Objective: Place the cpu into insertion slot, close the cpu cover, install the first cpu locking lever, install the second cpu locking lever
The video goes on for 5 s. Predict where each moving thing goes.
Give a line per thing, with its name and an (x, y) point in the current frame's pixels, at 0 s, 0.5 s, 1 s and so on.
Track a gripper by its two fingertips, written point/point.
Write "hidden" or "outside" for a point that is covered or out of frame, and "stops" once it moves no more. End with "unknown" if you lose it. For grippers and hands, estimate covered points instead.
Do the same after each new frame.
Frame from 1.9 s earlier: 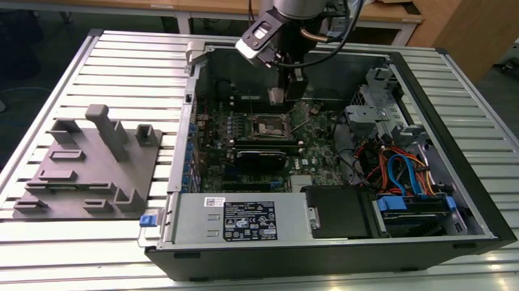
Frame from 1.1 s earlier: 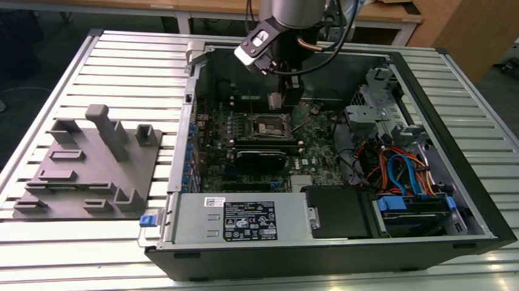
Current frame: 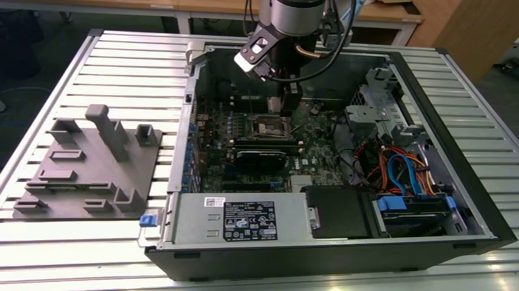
silver CPU chip: (280, 104) (280, 104) (280, 104) (279, 105) (279, 106) (278, 109) (277, 111) stops

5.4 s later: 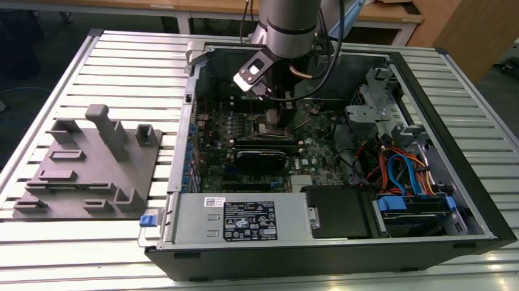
gripper: (279, 131)/(277, 116) (277, 133)/(274, 118) (275, 134)/(273, 119) (274, 135)/(272, 120) (273, 136)/(271, 121) stops

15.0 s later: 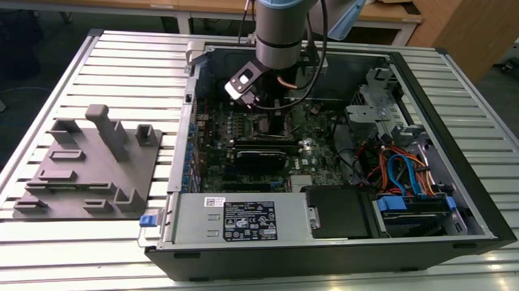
gripper: (271, 137)/(269, 118) (271, 134)/(269, 119) (271, 131)/(270, 122) (270, 128)/(270, 125) stops

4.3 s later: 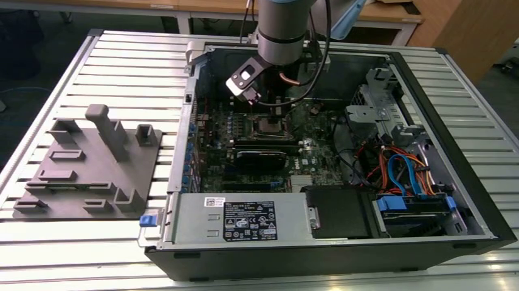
gripper: (271, 126)/(271, 126) (271, 125)/(271, 125) (271, 123)/(271, 123) (272, 121)/(272, 121) (272, 121)/(272, 121) (271, 121)/(271, 121) (271, 121)/(271, 121) (271, 120)/(271, 120) (272, 119)/(272, 119) stops

